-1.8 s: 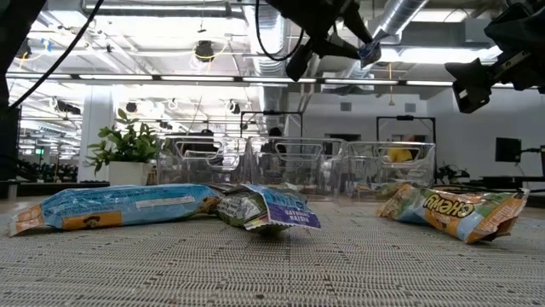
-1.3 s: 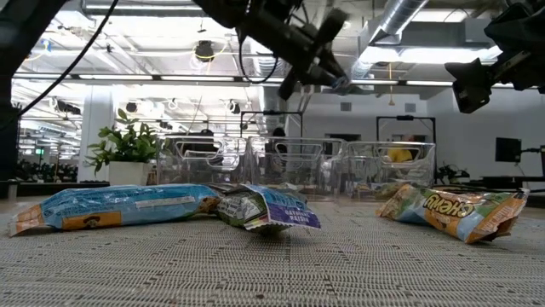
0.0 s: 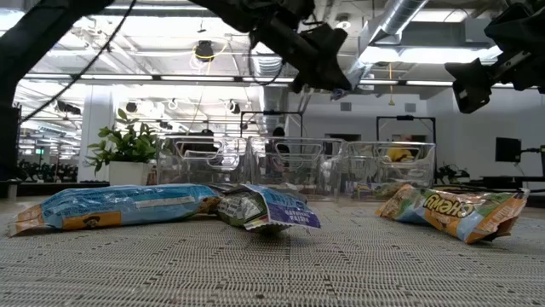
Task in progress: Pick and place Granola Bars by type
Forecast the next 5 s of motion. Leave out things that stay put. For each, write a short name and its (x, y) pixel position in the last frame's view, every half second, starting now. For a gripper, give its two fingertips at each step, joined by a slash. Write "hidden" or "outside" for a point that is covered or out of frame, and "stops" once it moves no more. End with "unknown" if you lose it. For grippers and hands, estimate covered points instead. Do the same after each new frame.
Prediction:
blue and purple granola bar: (348, 84) (366, 107) (376, 139) (381, 176) (383, 191) stops
blue and orange granola bar: (121, 207) (121, 207) (121, 207) (121, 207) (121, 207) (121, 207) (121, 207) (121, 207) (121, 207) (133, 206) (143, 206)
robot's left gripper: (346, 89)/(349, 87) (369, 116)/(371, 115) (369, 128)/(376, 126) (362, 130)/(373, 128) (371, 113)/(383, 108) (333, 88)/(346, 80) (265, 96)/(280, 79) (141, 112)/(156, 90) (99, 144)/(102, 127) (125, 216)/(126, 215) (136, 220)/(140, 221)

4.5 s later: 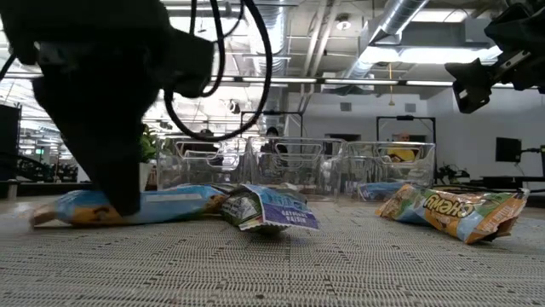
blue and orange granola bar: (133, 206) (143, 206) (207, 145) (301, 60) (347, 27) (308, 81) (290, 121) (285, 152) (285, 171) (286, 177) (287, 177)
robot's left gripper: (125, 216)/(126, 215) (136, 220)/(140, 221) (190, 170)/(194, 165) (336, 38)/(346, 25) (357, 25)/(365, 16) (308, 92)/(313, 90) (287, 120)/(293, 119) (288, 156)/(293, 155) (284, 167)/(290, 166) (291, 159)/(303, 156) (317, 83)/(326, 74)

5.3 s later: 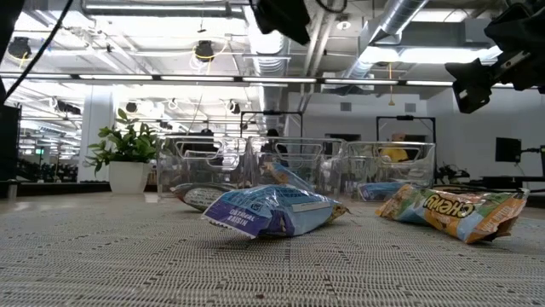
white and red granola bar: (213, 197) (213, 197) (213, 197) (213, 197) (216, 196) (251, 171) (351, 96) hidden (313, 71) (240, 112) (216, 135)
robot's left gripper: (308, 43)/(307, 28) (281, 22)/(274, 1) (244, 126)/(234, 123) (232, 191)/(221, 197) (233, 204)/(225, 209) (250, 194)/(249, 195) (384, 40)/(388, 36) outside (305, 92)/(308, 91) (224, 116)/(226, 116) (211, 135)/(213, 136)

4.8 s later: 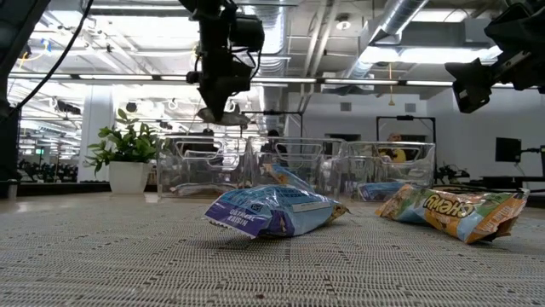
white and red granola bar: (223, 118) (204, 162) (204, 182) stops
robot's left gripper: (216, 119)/(218, 120) (203, 164)/(205, 165) (207, 173)/(213, 174) (243, 127)/(251, 127) (322, 26)/(328, 17) outside outside outside (335, 44)/(368, 3) (292, 135)/(310, 123) (268, 199)/(293, 190)

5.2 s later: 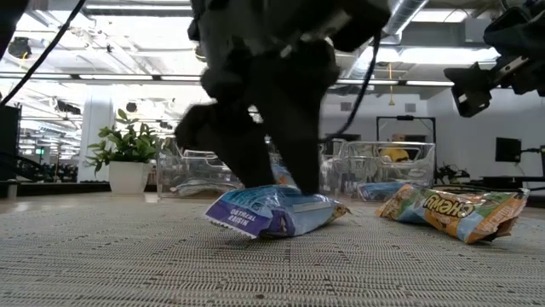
blue and purple granola bar: (274, 211) (277, 214) (286, 194) (325, 151) (353, 138) (251, 192) (223, 206) (222, 207) (224, 207) (240, 187) (317, 131)
robot's left gripper: (271, 208)/(304, 198) (284, 237)/(318, 231) (289, 231)/(294, 230) (334, 170)/(340, 166) (382, 140)/(388, 134) (243, 210)/(245, 209) (220, 228)/(222, 228) (221, 228)/(227, 227) (228, 227)/(232, 228) (238, 220)/(241, 220) (327, 136)/(334, 132)

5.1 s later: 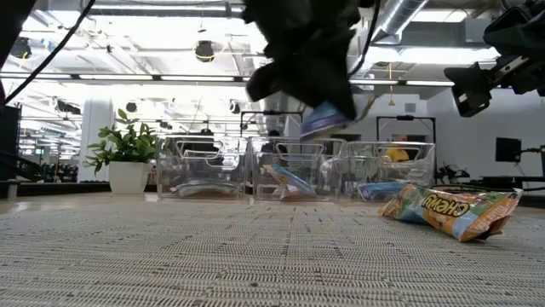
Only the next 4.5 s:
blue and purple granola bar: (336, 118) (345, 87) (353, 68) (354, 95) (374, 136) (382, 182) stops
robot's left gripper: (341, 124)/(348, 121) (356, 66)/(362, 63) (356, 58)/(361, 55) (353, 83)/(356, 82) (371, 108)/(373, 109) (378, 117)/(379, 119) (367, 76)/(371, 74) (382, 26)/(388, 18) outside outside

